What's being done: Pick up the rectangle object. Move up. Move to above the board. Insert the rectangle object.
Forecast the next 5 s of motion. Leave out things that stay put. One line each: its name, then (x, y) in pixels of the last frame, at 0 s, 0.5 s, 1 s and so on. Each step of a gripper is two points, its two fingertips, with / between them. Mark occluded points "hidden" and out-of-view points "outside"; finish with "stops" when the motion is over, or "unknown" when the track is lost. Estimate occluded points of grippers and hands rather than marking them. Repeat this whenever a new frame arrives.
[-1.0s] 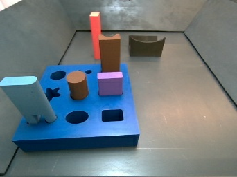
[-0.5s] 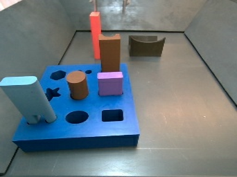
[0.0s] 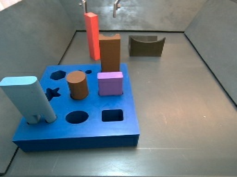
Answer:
red rectangular block: (93, 37) (93, 37) (93, 37) (93, 37) (93, 36) (93, 35) (93, 33) (93, 25) (94, 12) (94, 3) (95, 2)
gripper: (114, 17)/(89, 16) (110, 19)/(85, 19) (109, 26)/(85, 28) (106, 27)/(83, 30) (100, 28)/(87, 30) (100, 27)/(90, 28) (99, 26)/(89, 28) (98, 16)/(87, 18) (98, 4)/(87, 5) outside outside

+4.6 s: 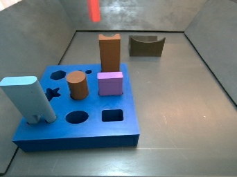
red rectangular block: (94, 2) (95, 1) (97, 1) (100, 1) (107, 4) (107, 14) (108, 24) (111, 42) (110, 60) (114, 81) (114, 89)
gripper: outside outside outside outside outside outside outside (124, 30)/(107, 23) (118, 58)/(109, 47) (119, 78)/(116, 65) (117, 85)/(115, 71)

